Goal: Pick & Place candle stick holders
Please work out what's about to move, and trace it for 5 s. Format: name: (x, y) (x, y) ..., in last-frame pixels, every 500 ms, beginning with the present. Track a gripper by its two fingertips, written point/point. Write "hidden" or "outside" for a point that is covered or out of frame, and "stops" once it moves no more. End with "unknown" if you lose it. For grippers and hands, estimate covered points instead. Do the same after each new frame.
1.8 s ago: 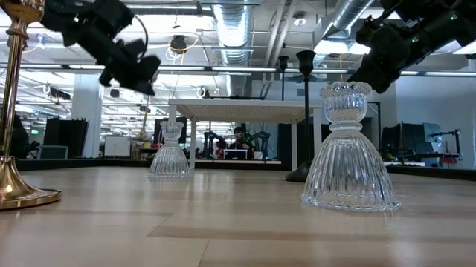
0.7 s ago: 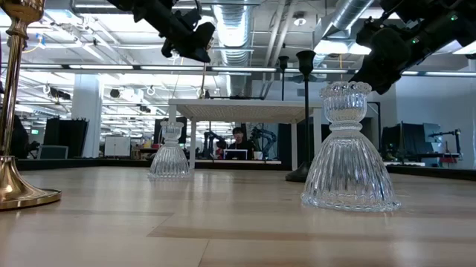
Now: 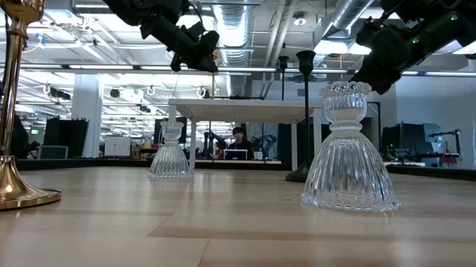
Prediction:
robot's left gripper: (215, 71)/(215, 71) (215, 70)/(215, 70) (214, 72)/(215, 72) (213, 72)/(216, 71) (209, 74)/(215, 72) (208, 74)/(219, 70) (208, 57)/(218, 50) (190, 36)/(196, 24) (179, 26)/(181, 18) (166, 18)/(166, 18) (151, 39)/(151, 38)

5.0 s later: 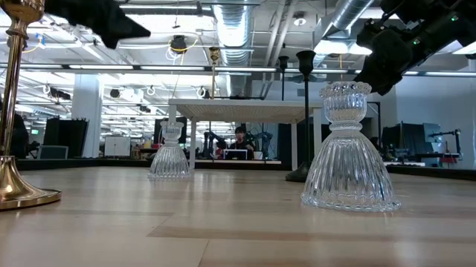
robot's left gripper: (151, 39)/(151, 38) (154, 58)/(154, 58) (156, 64)/(156, 63) (159, 78)/(159, 78) (160, 79)/(159, 78) (160, 79)/(159, 78) (161, 76)/(161, 76) (161, 71)/(161, 71) (155, 39)/(155, 39) (154, 48)/(154, 48) (154, 48)/(154, 48)
robot's right gripper: (341, 96)/(341, 96) (341, 96)/(341, 96) (342, 96)/(342, 96) (342, 96)/(342, 96) (341, 96)/(341, 96) (341, 96)/(341, 96) (341, 95)/(341, 95) (335, 87)/(335, 87) (338, 83)/(338, 83) (343, 67)/(343, 67) (332, 80)/(332, 80)

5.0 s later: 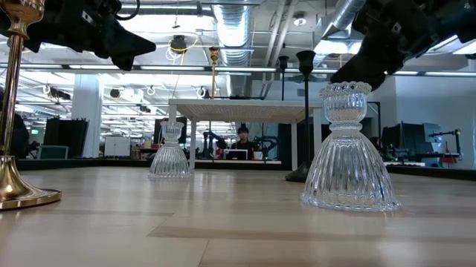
robot's left gripper: (154, 48)/(154, 48) (154, 48)/(154, 48) (157, 72)/(157, 72) (137, 109)/(137, 109) (134, 128)/(134, 128) (135, 124)/(135, 124) (139, 130)/(131, 127) (154, 138)/(143, 132) (172, 141)/(164, 136) (183, 150)/(177, 146) (186, 159)/(180, 155)
robot's right gripper: (332, 80)/(332, 80) (332, 82)/(332, 82) (332, 82)/(332, 82) (335, 86)/(335, 86) (334, 86)/(334, 86) (333, 86)/(333, 86) (330, 89)/(330, 89) stops

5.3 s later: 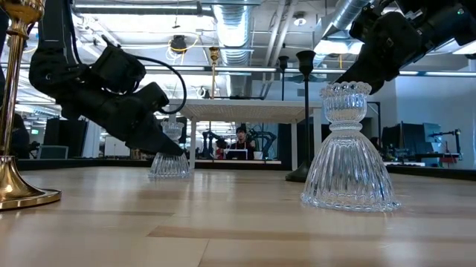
ribbed glass candlestick holder: (170, 151) (172, 150) (173, 149) (174, 148) (175, 148) (175, 147) (175, 147) (167, 143) (159, 113) (161, 85) (189, 42)
robot's left gripper: (186, 158)/(181, 155) (188, 155)/(183, 152) (188, 153)/(185, 150) (189, 151)/(186, 149) (189, 151)/(187, 148) (189, 151)/(186, 148) (189, 151)/(186, 148) (185, 145)/(183, 142) (177, 107)/(175, 102) (179, 80)/(176, 73) (203, 34)/(203, 26)

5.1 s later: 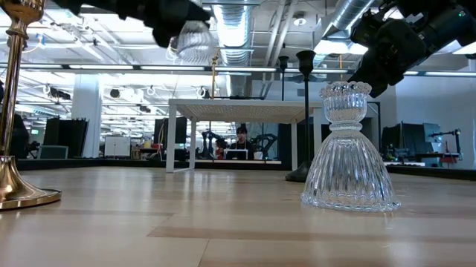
ribbed glass candlestick holder: (195, 33) (225, 49) (242, 70) (245, 88) (249, 88) stops
robot's left gripper: (208, 26)/(208, 18) (233, 42)/(238, 38) (247, 63)/(253, 61) (254, 82)/(260, 79) (254, 82)/(261, 80) (254, 83)/(261, 80) (252, 88)/(259, 85) (250, 88)/(260, 84) (246, 68)/(257, 61) (240, 32)/(245, 20) (222, 22)/(222, 20)

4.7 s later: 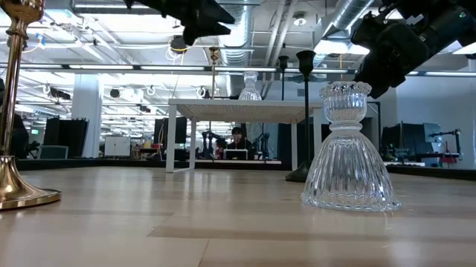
robot's left gripper: (229, 32)/(232, 22) (214, 14)/(214, 14) (180, 16)/(180, 16) (153, 51)/(153, 51) (150, 44)/(150, 44) (198, 51)/(198, 51) (247, 70)/(247, 70) (252, 71)/(252, 71) (249, 74)/(249, 74) (259, 78)/(259, 78) (250, 86)/(250, 86)
robot's right gripper: (338, 100)/(338, 100) (337, 99)/(337, 99) (337, 98)/(337, 98) (333, 92)/(333, 92) (332, 92)/(332, 92) (329, 88)/(329, 88) (329, 87)/(329, 87) (327, 90)/(327, 90) stops

